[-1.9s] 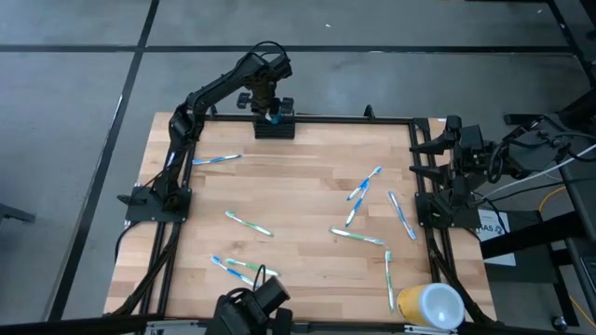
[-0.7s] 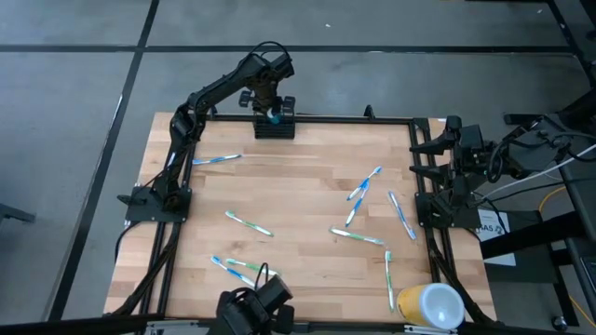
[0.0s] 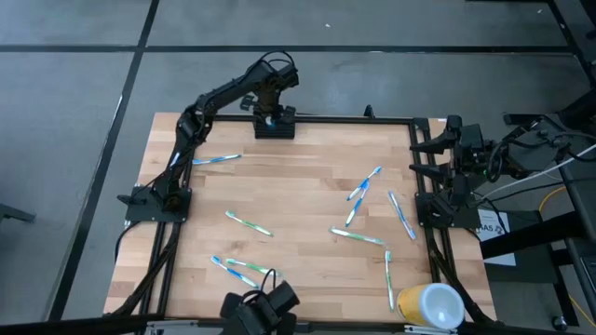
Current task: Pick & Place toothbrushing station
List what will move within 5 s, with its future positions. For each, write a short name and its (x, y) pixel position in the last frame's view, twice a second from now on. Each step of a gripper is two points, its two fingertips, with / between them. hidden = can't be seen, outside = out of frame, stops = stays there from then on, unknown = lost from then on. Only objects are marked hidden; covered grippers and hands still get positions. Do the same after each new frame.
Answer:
robot's left gripper: (267, 122)/(273, 123) (267, 121)/(274, 123) (266, 114)/(273, 117) (247, 102)/(254, 106) (230, 162)/(235, 160) (241, 151)/(243, 146) (226, 156)/(228, 152) (225, 160)/(226, 156) (223, 163)/(225, 160) (234, 154)/(235, 149) (230, 155)/(231, 151)

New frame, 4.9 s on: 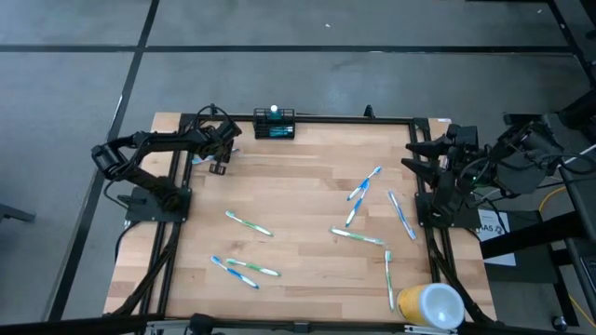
blue and white toothbrush: (216, 156) (216, 156) hidden (238, 158) (238, 158) (240, 160) (245, 165) (250, 170) (261, 187) (266, 196) (266, 196)
robot's left gripper: (230, 154)/(231, 149) (231, 159)/(233, 154) (253, 175)/(255, 173) (264, 195)/(266, 193) (248, 168)/(250, 165) (241, 167)/(245, 162) (244, 168)/(248, 163) (247, 168)/(247, 168) (267, 201)/(270, 200) (255, 189)/(266, 182) (253, 182)/(261, 176)
robot's right gripper: (401, 160)/(406, 147) (401, 160)/(406, 147) (401, 162)/(406, 147) (405, 161)/(409, 145) (407, 168)/(409, 152) (410, 167)/(412, 151) (410, 167)/(412, 152) (408, 168)/(411, 152) (408, 167)/(411, 152) (408, 172)/(410, 156) (412, 177)/(412, 161)

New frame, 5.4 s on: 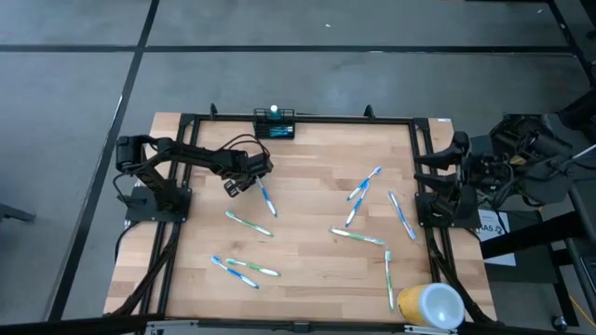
blue and white toothbrush: (266, 196) (267, 195) (272, 193) (278, 191) (285, 175) (270, 140) (263, 125) (259, 117) (255, 109) stops
robot's left gripper: (253, 180)/(260, 175) (256, 175)/(259, 173) (257, 174)/(259, 172) (265, 170)/(267, 169) (270, 150)/(271, 150) (253, 119)/(254, 119) (239, 91)/(239, 91) (239, 83)/(240, 83) (244, 82)/(244, 82) (246, 79)/(247, 79) (253, 86)/(253, 86)

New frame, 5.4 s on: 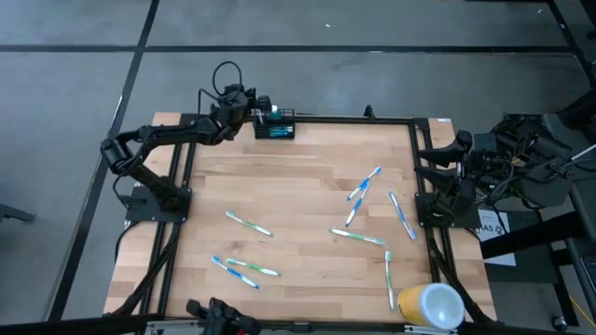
robot's left gripper: (254, 89)/(254, 89) (252, 90)/(256, 90) (243, 82)/(250, 82) (270, 142)/(274, 145) (328, 179)/(332, 184) (327, 177)/(330, 182) (287, 165)/(291, 171) (263, 168)/(267, 173) (261, 173)/(264, 179) stops
robot's right gripper: (415, 168)/(416, 153) (415, 166)/(417, 152) (415, 167)/(416, 153) (411, 172)/(414, 156) (413, 175)/(415, 158) (412, 202)/(414, 188) (388, 233)/(396, 230) (358, 216)/(368, 217) (353, 215)/(363, 214) (349, 213)/(358, 215) (346, 209)/(353, 211)

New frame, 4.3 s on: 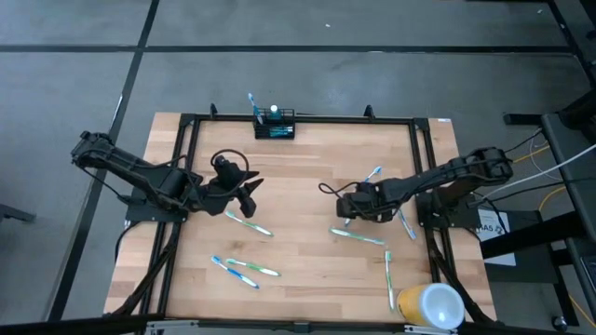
blue and white toothbrush: (357, 205) (355, 203) (351, 201) (332, 206) (313, 203) (300, 191) (292, 183) (290, 184) (287, 186) (285, 181) (269, 152)
blue and white toothbrush: (364, 183) (364, 183) (327, 172) (286, 162) (275, 161) stops
green and white toothbrush: (358, 236) (358, 236) (358, 236) (356, 250) (355, 258) stops
robot's left gripper: (260, 173)/(264, 178) (261, 173)/(265, 179) (262, 173)/(266, 179) (252, 166)/(256, 170) (272, 175)/(277, 179) (284, 170)/(287, 175) (284, 174)/(286, 179) (284, 168)/(286, 172) (284, 165)/(286, 169) (285, 164)/(285, 165) (269, 135)/(269, 135)
robot's right gripper: (350, 215)/(359, 217) (349, 210)/(357, 212) (349, 211)/(351, 211) (337, 224)/(338, 224) (306, 215)/(307, 214) (296, 205)/(297, 204) (296, 201)/(296, 201) (294, 202)/(295, 201) (289, 202)/(290, 201) (288, 200)/(288, 199) (282, 202)/(286, 197)

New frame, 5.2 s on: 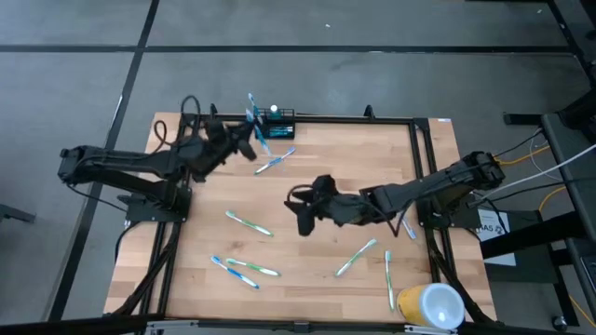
blue and white toothbrush: (259, 133) (258, 112) (258, 100) (259, 103) (260, 107) (261, 110) stops
robot's left gripper: (255, 119)/(256, 120) (252, 90)/(252, 90) (254, 81)/(255, 81) (258, 88)/(258, 88) (255, 93)/(260, 94) (249, 94)/(259, 96) (250, 101)/(260, 103) (250, 102)/(261, 104) (247, 99)/(259, 102) (273, 147)/(281, 156) (282, 154)/(288, 160)
robot's right gripper: (285, 206)/(292, 198) (297, 216)/(304, 208) (315, 205)/(323, 198) (322, 200)/(330, 194) (324, 200)/(332, 194) (325, 201)/(333, 194) (328, 204)/(336, 197) (329, 206)/(337, 199) (330, 206)/(338, 199) (340, 208)/(348, 202) (341, 209)/(350, 202)

